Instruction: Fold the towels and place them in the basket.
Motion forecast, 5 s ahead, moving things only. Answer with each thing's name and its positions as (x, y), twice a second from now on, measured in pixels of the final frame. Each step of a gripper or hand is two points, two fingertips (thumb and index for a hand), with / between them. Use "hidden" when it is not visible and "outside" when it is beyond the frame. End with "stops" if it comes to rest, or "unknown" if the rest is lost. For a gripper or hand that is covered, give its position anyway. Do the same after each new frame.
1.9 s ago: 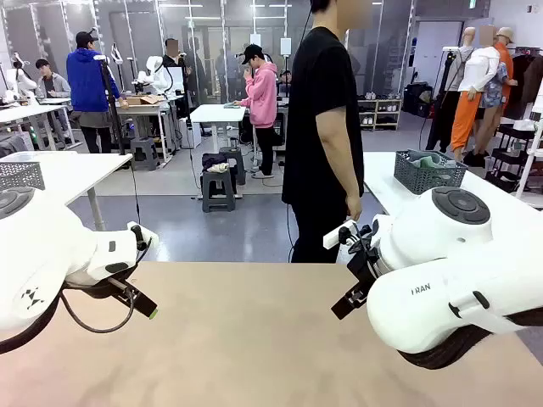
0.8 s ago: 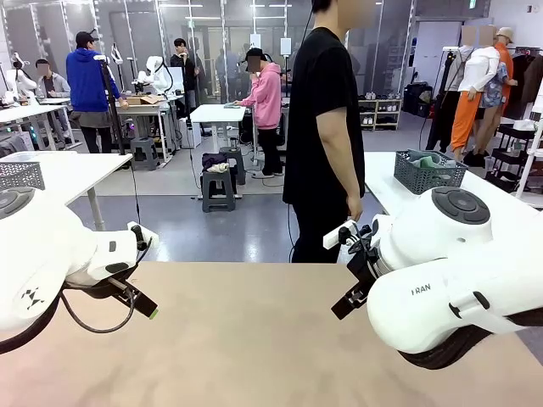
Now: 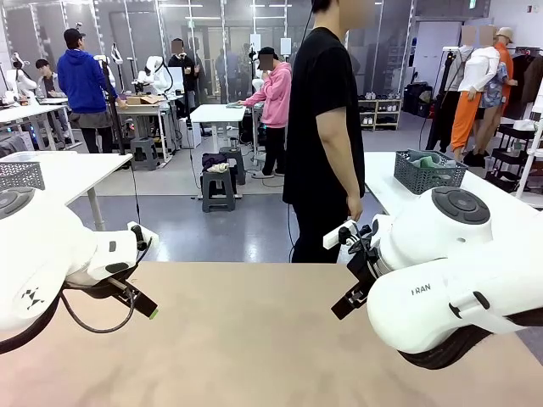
green towel with hanging loop: (428, 168) (428, 168) (428, 168) (428, 168) (428, 168) (428, 168) (428, 168) (428, 168) (428, 168) (426, 165) (419, 141)
gray perforated basket: (429, 172) (429, 172) (429, 172) (429, 172) (429, 172) (429, 172) (429, 172) (429, 172) (429, 172) (427, 169) (420, 142)
green towel: (426, 164) (426, 164) (426, 164) (426, 164) (426, 164) (426, 164) (426, 164) (426, 164) (426, 164) (425, 160) (415, 140)
pale gray towel: (431, 160) (431, 160) (431, 160) (431, 160) (431, 160) (431, 160) (431, 160) (431, 160) (431, 160) (429, 158) (418, 137)
hand on the left: (357, 218)/(347, 223) (357, 218)/(347, 223) (356, 218)/(345, 223) (356, 218)/(345, 223) (356, 218)/(345, 224) (355, 219)/(344, 225) (353, 224)/(342, 229) (351, 232)/(339, 237) (346, 231)/(334, 234) (396, 187)/(390, 196) (423, 139)/(423, 152)
hand on the right: outside outside outside outside outside outside outside (371, 155)/(378, 158) (400, 151)/(411, 151) (408, 148)/(420, 149) outside
robot's left gripper: (152, 314)/(124, 296) (154, 306)/(126, 290) (120, 265)/(100, 250) (44, 208)/(30, 194) outside outside outside outside outside outside outside
robot's right gripper: (367, 292)/(338, 313) (366, 286)/(338, 307) (391, 245)/(367, 265) (463, 188)/(446, 207) (518, 167)/(511, 183) (533, 160)/(530, 177) (534, 160)/(529, 177) (541, 142)/(539, 157) outside outside outside

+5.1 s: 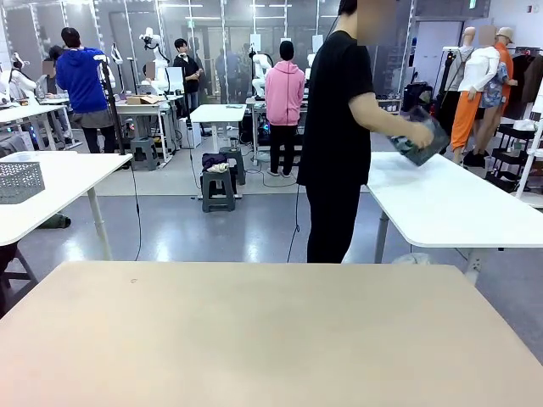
green towel with hanging loop: (417, 136) (421, 121) (425, 105) (425, 102) (407, 144) (398, 157) stops
gray perforated basket: (419, 136) (423, 119) (428, 102) (431, 88) (429, 90) (430, 124) (425, 173) (446, 197) (471, 202) (495, 203) (495, 203)
green towel: (413, 135) (408, 144) (403, 152) (399, 159) stops
pale gray towel: (415, 132) (413, 142) (411, 151) (409, 159) stops
hand on the left: (427, 130)/(428, 143) (426, 110)/(432, 122) (425, 91)/(437, 100) (424, 76)/(441, 83) (421, 80)/(438, 87) (436, 116)/(443, 125) (439, 163)/(446, 172) (440, 187)/(440, 198) (394, 205)/(387, 214) (335, 224)/(322, 229) (346, 225)/(334, 230)
hand on the right: outside outside outside (404, 86)/(411, 82) (402, 86)/(409, 82) (410, 111)/(419, 111) (404, 148)/(411, 149) (416, 168)/(426, 170) (420, 170)/(428, 175) (421, 168)/(426, 177) (404, 152)/(409, 155)

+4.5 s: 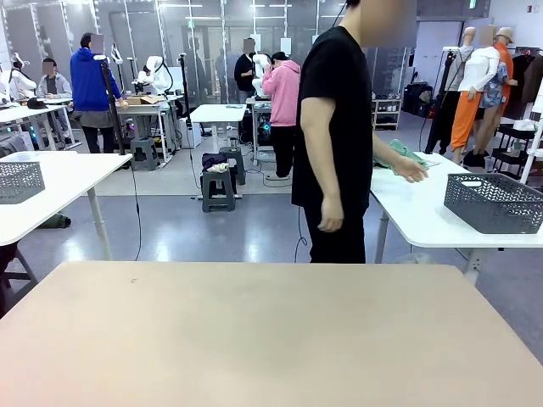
green towel with hanging loop: (397, 158) (397, 156) (398, 154) (416, 144) (329, 191) (262, 219) (256, 229) (248, 236) (236, 342) (237, 336) (238, 336)
hand on the left: (335, 224)/(322, 229) (346, 225)/(334, 230) (356, 226)/(345, 231) (381, 182)/(376, 190) (329, 157)/(338, 165) (243, 201)/(245, 210) (209, 188)/(209, 197) (175, 147)/(169, 161) (188, 283)/(181, 302) (189, 276)/(181, 294) (215, 256)/(213, 271)
hand on the right: (421, 168)/(426, 177) (404, 152)/(409, 155) (388, 136)/(393, 132) (405, 109)/(412, 105) (336, 133)/(344, 135) (282, 180)/(285, 187) (308, 197)/(312, 206) (330, 151)/(332, 165) (307, 284)/(302, 302) (301, 275)/(301, 292) (316, 256)/(324, 269)

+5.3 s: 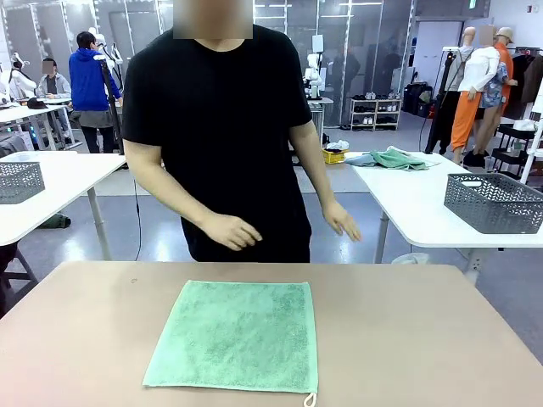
green towel: (399, 159) (399, 159) (399, 159) (399, 159) hidden hidden hidden hidden hidden (375, 156) (378, 164)
hand on the left: (251, 230)/(261, 239) (286, 217)/(290, 227) (321, 204)/(319, 214) (342, 196)/(336, 207) outside outside outside outside outside (387, 127)/(391, 140) (397, 142)/(396, 155)
hand on the right: (340, 233)/(354, 240) (339, 213)/(350, 218) (338, 193)/(345, 197) (337, 181)/(343, 184) outside outside outside outside outside (378, 121)/(386, 120) (380, 127)/(389, 128)
robot's left gripper: outside outside outside (50, 157)/(59, 138) (82, 204)/(95, 182) (83, 210)/(97, 188) (94, 225)/(109, 201) (116, 306)/(131, 272) (129, 357)/(143, 320) (133, 380)/(149, 340) (143, 393)/(160, 351)
robot's right gripper: outside outside (489, 124)/(493, 136) (409, 155)/(415, 175) (380, 202)/(389, 226) (375, 209)/(383, 231) (371, 218)/(380, 243) (357, 273)/(361, 310) (343, 328)/(342, 368) (312, 363)/(312, 405) (305, 369)/outside

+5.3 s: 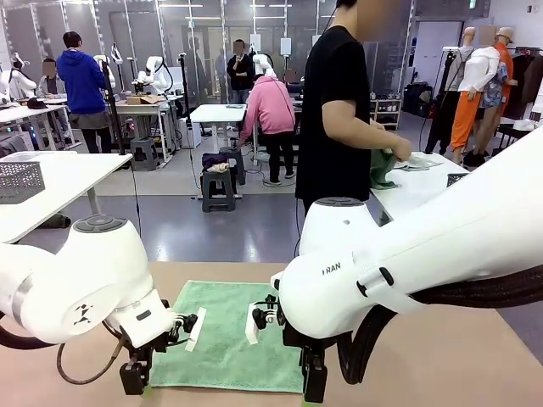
green towel: (382, 167) (393, 173) (404, 179) (412, 184) (406, 185) stops
hand on the left: (406, 148)/(402, 161) (407, 159)/(403, 171) (408, 170)/(405, 181) (406, 179)/(403, 190) (392, 186)/(389, 195) (396, 180)/(393, 189) (424, 175)/(420, 184) (435, 179)/(430, 188) (435, 185)/(430, 193) (414, 187)/(412, 196) (382, 189)/(377, 198)
hand on the right: (377, 128)/(385, 130) outside outside outside outside outside outside outside (389, 165)/(397, 168) outside (385, 167)/(393, 170)
robot's left gripper: (147, 396)/(162, 354) (146, 398)/(162, 357) (145, 401)/(161, 359) (143, 405)/(161, 364) outside/(161, 365) outside/(161, 369) outside/(162, 375) (154, 394)/(163, 373) (159, 380)/(160, 379) (162, 377)/(162, 377) (159, 380)/(159, 379)
robot's right gripper: (304, 369)/outside (305, 371)/outside (308, 378)/outside (306, 380)/outside (305, 381)/outside (306, 381)/outside (306, 386)/outside (305, 390)/(305, 404) (305, 391)/(305, 395) (307, 388)/(308, 390) (310, 376)/(310, 379)

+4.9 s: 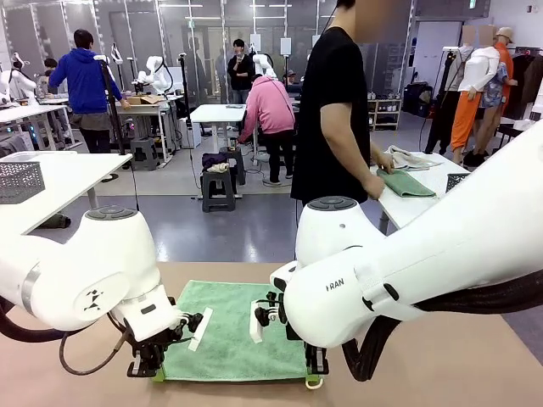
green towel with hanging loop: (240, 332) (240, 332) (240, 329) (239, 322) (238, 315) (239, 312) (240, 311) (241, 308) stops
green towel: (405, 183) (403, 177) (400, 175) (397, 181) (395, 186) hidden hidden (427, 207) (429, 213) stops
hand on the left: (382, 189)/(377, 198) outside outside outside outside outside outside outside (428, 216)/(428, 225) outside outside
hand on the right: (384, 169)/(392, 172) (385, 158)/(397, 159) (388, 157)/(401, 157) (391, 169)/(404, 169) (395, 178)/(406, 178) outside outside outside outside outside outside
robot's left gripper: (160, 380)/(160, 380) (157, 379)/(157, 379) (157, 378)/(157, 377) (156, 340)/(156, 340) (165, 310)/(165, 309) (174, 291)/(174, 290) (176, 290)/(176, 289) (181, 283)/(181, 283) (184, 280)/(184, 280) (187, 278)/(187, 278) (190, 277)/(191, 272)
robot's right gripper: (310, 378)/(310, 380) (309, 376)/(309, 378) (309, 373)/(309, 375) (310, 336)/(310, 338) (305, 312)/(306, 313) (299, 292)/(299, 293) (297, 289)/(297, 290) (303, 287)/(303, 289) (300, 285)/(300, 286) (300, 285)/(300, 286) (299, 280)/(299, 284)

